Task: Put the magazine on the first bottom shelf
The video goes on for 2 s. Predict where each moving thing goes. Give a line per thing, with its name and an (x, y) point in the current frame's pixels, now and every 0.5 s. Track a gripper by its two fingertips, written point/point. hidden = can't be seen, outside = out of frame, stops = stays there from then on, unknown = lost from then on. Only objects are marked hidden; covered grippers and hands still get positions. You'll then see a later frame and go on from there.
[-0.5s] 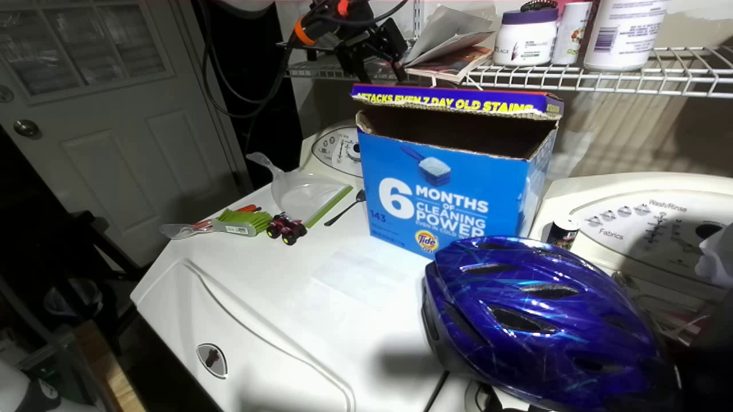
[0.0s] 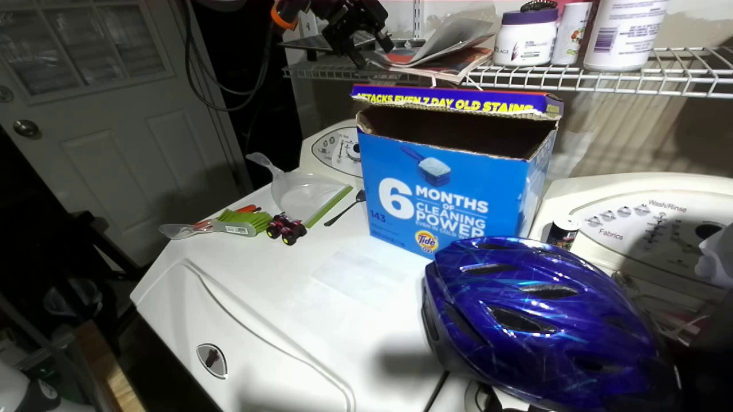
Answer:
gripper: (390, 50)/(366, 67) (370, 24)/(357, 43) (339, 12)/(334, 30) (316, 3)/(314, 22) (307, 3)/(308, 22)

